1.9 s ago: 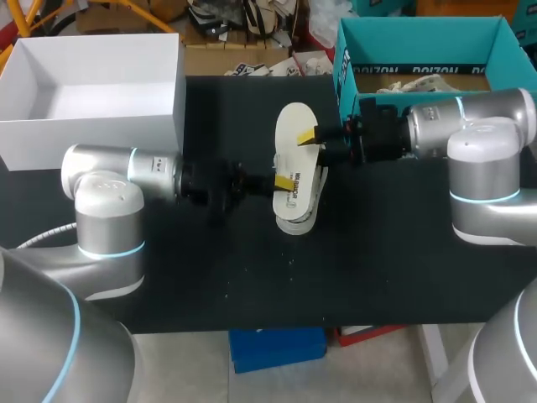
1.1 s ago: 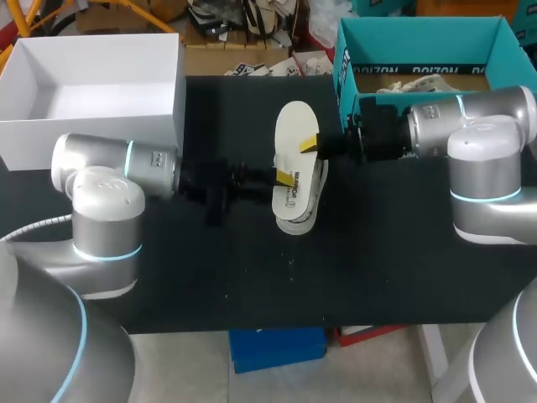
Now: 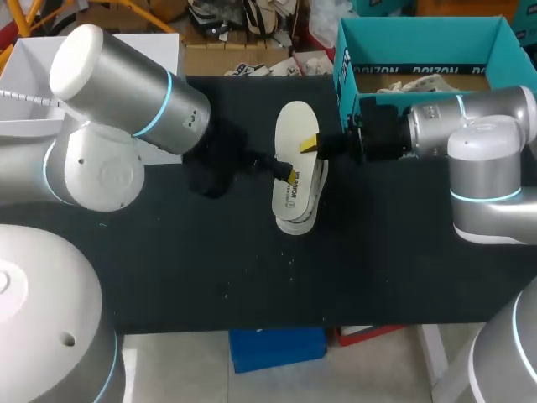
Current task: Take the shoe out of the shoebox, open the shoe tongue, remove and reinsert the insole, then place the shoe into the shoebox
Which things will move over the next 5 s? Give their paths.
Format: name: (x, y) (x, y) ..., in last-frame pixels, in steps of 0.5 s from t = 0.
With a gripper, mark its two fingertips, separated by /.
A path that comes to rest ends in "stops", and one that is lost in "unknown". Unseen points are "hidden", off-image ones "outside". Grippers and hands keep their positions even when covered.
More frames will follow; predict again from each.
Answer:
robot's left gripper: (294, 181)/(262, 174) (316, 176)/(276, 178) (313, 169)/(266, 168) (311, 163)/(264, 157) (319, 143)/(272, 137) (316, 110)/(270, 107) (309, 87)/(265, 85) (313, 80)/(270, 80) (317, 95)/(272, 97) (316, 126)/(269, 127) (315, 151)/(266, 150)

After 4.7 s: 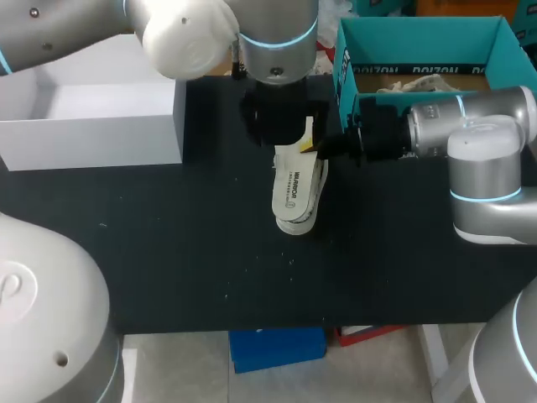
robot's left gripper: (313, 141)/(266, 141) (314, 160)/(265, 158) (299, 154)/(253, 159) (286, 153)/(244, 162) (284, 150)/(247, 165) (270, 137)/(248, 162) (267, 137)/(252, 163) (261, 145)/(258, 172) (277, 151)/(277, 166) (291, 151)/(291, 161) (297, 152)/(297, 156)

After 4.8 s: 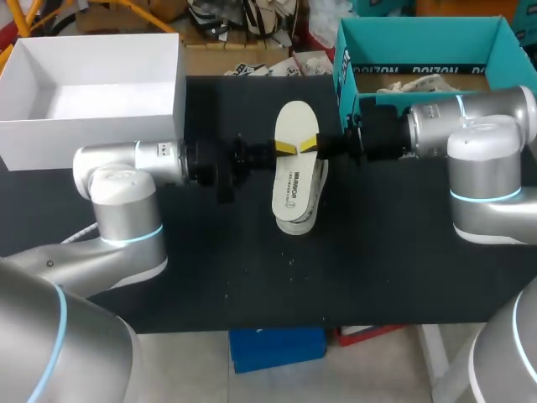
white insole: (295, 160) (287, 171) (279, 183) (264, 203) (257, 224) (253, 243) (268, 229) (283, 215) (289, 207) (290, 204) (290, 200)
robot's left gripper: (295, 151)/(295, 157) (297, 153)/(297, 155) (290, 169)/(289, 170) (268, 196)/(268, 198) (257, 228)/(256, 230) (260, 235)/(258, 237) (274, 220)/(272, 222) (289, 209)/(287, 211) (298, 201)/(297, 202) (299, 196)/(298, 198) (296, 197)/(295, 198)
robot's right gripper: (299, 150)/(299, 151) (299, 148)/(300, 151) (312, 132)/(325, 154) (333, 135)/(356, 162) (353, 151)/(379, 179) (363, 158)/(392, 186) stops

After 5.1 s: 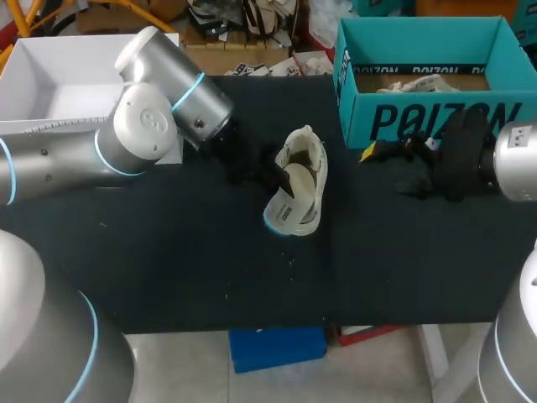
white insole: (290, 200) (295, 196) (298, 191) (299, 187) (297, 185) (295, 191) (297, 187) (298, 184) (298, 182) (300, 178) (300, 176)
robot's left gripper: (295, 196)/(293, 198) (299, 200)/(298, 202) (300, 190)/(298, 191) (303, 183)/(301, 184) (300, 180)/(299, 182) (315, 173)/(295, 191) (304, 187)/(289, 199) (296, 197)/(294, 199) (296, 196)/(294, 198) (298, 190)/(296, 191) (301, 186)/(299, 188)

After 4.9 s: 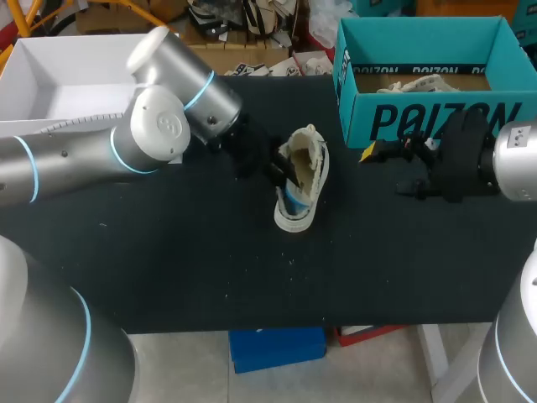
robot's left gripper: (300, 186)/(298, 187) (309, 182)/(296, 193) (299, 196)/(296, 197) (301, 194)/(298, 196) (302, 191)/(299, 193) (311, 191)/(292, 204) (291, 197)/(287, 199) (287, 200)/(287, 200) (291, 208)/(291, 208) (299, 211)/(299, 211) (304, 193)/(304, 193)

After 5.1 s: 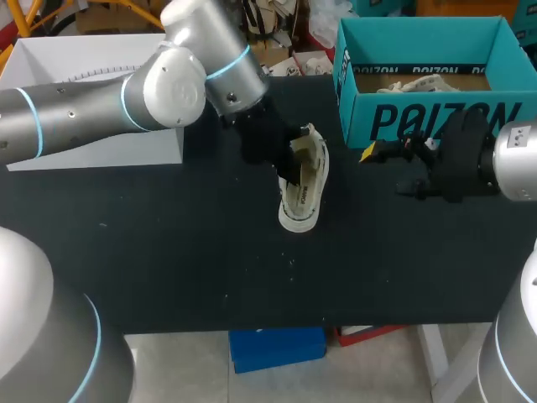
robot's left gripper: (302, 185)/(302, 185) (287, 133)/(287, 133) (298, 125)/(298, 125) (310, 143)/(310, 143) (303, 171)/(303, 171) (280, 161)/(280, 161) (251, 162)/(250, 163) (242, 154)/(224, 174) (237, 152)/(210, 184) (233, 150)/(209, 187) (204, 136)/(190, 174)

